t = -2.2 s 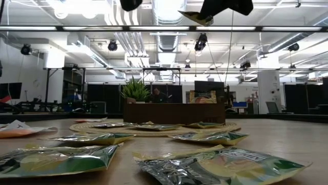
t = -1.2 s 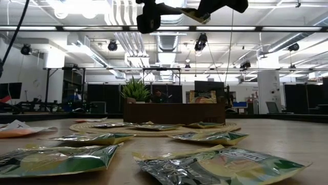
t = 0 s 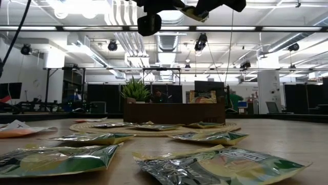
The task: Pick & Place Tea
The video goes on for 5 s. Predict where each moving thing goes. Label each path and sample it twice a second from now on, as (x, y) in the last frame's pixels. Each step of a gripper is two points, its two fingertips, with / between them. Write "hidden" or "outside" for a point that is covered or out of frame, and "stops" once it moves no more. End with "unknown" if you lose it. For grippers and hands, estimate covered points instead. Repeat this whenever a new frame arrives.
yellow-green tea packet: (193, 13) (188, 12) (175, 24) (170, 48) (174, 75) (173, 93) (174, 96) (172, 99) (171, 101) (171, 104) (171, 104)
robot's left gripper: (182, 6)/(182, 6) (178, 7)/(178, 7) (167, 17)/(167, 17) (163, 41)/(163, 41) (167, 66)/(167, 66) (167, 84)/(167, 84) (168, 87)/(168, 87) (168, 88)/(168, 88) (167, 92)/(167, 92) (165, 92)/(164, 91) (164, 59)/(164, 57)
robot's right gripper: (197, 16)/(197, 16) outside/(203, 9) outside outside outside outside stops

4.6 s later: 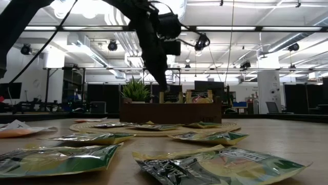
yellow-green tea packet: (210, 138) (210, 138) (210, 138) (210, 138) (210, 138) (210, 138) (210, 138) (210, 138) (207, 137) (203, 135) (192, 96)
robot's left gripper: (165, 87)/(164, 86) (164, 51)/(164, 48) (157, 15)/(157, 8) outside outside (128, 7)/outside outside outside outside outside outside
robot's right gripper: outside outside outside outside outside (221, 8)/(234, 38) (208, 76)/(229, 91) (213, 112)/(232, 117) (230, 132)/(245, 130) (222, 136)/(227, 136) (207, 102)/(207, 102)

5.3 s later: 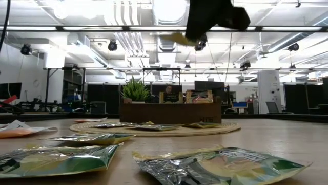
yellow-green tea packet: (179, 39) (172, 24) (166, 7) (170, 2) (169, 2) (169, 1) (169, 10) (168, 32) (167, 55) (167, 74) (169, 93)
robot's left gripper: outside outside outside outside (154, 2)/outside outside outside (161, 9)/(161, 9) (160, 51)/(160, 51) (164, 75)/(164, 75) (164, 92)/(164, 92)
robot's right gripper: (190, 43)/(190, 44) (187, 32)/(187, 32) (179, 13)/(179, 13) (177, 6)/(177, 6) (174, 4)/(174, 4) (174, 4)/(174, 4) outside/(176, 0) outside outside outside outside

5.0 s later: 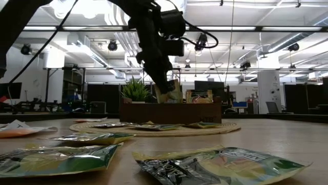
yellow-green tea packet: (169, 94) (171, 103) stops
robot's left gripper: (165, 91)/(165, 91) (168, 93)/(166, 93) (160, 79)/(160, 77) (156, 32)/(156, 26) (145, 3)/outside (133, 1)/outside stops
robot's right gripper: outside outside outside outside (191, 21)/(204, 32) (192, 59)/(208, 65) (202, 100)/(216, 100) (205, 119)/(218, 116) (209, 122)/(221, 119) (208, 130)/(217, 129) (211, 127)/(211, 127)

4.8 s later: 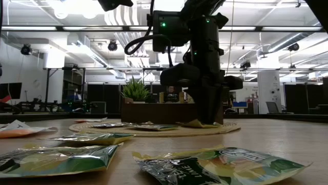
yellow-green tea packet: (199, 124) (200, 125) (200, 125) (199, 125) (195, 125) (184, 103) (175, 61) (173, 36) (166, 17) (165, 14) (165, 14)
robot's left gripper: (131, 4)/outside (132, 3)/outside (132, 3)/outside (133, 2)/outside (133, 2)/outside (133, 2)/outside (133, 2)/outside (138, 4)/outside (145, 2)/outside (148, 8)/outside (155, 13)/(158, 1)
robot's right gripper: (212, 130)/(213, 130) (207, 114)/(207, 114) (204, 110)/(206, 110) (203, 123)/(216, 123) (205, 129)/(208, 129) (194, 114)/(194, 114) (187, 54)/(187, 54) (181, 41)/(181, 41) (174, 20)/(174, 20) stops

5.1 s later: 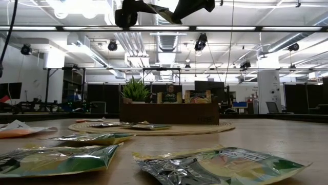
yellow-green tea packet: (166, 14) (167, 15) (167, 15) (166, 14) (165, 16) (166, 34) (167, 52) (169, 75) (170, 89) (169, 98) (171, 105)
robot's left gripper: (156, 11)/outside (158, 12)/(160, 0) (160, 12)/(161, 9) (160, 8)/(160, 8) (159, 8)/(159, 8) (156, 22)/(156, 22) (162, 46)/(162, 46) (166, 67)/(166, 67) (167, 81)/(167, 81) (166, 87)/(165, 87) (167, 82)/(166, 82)
robot's right gripper: (175, 20)/(175, 20) (176, 22)/(176, 22) (176, 22)/(176, 22) (172, 10)/(174, 13) outside outside outside outside outside outside outside

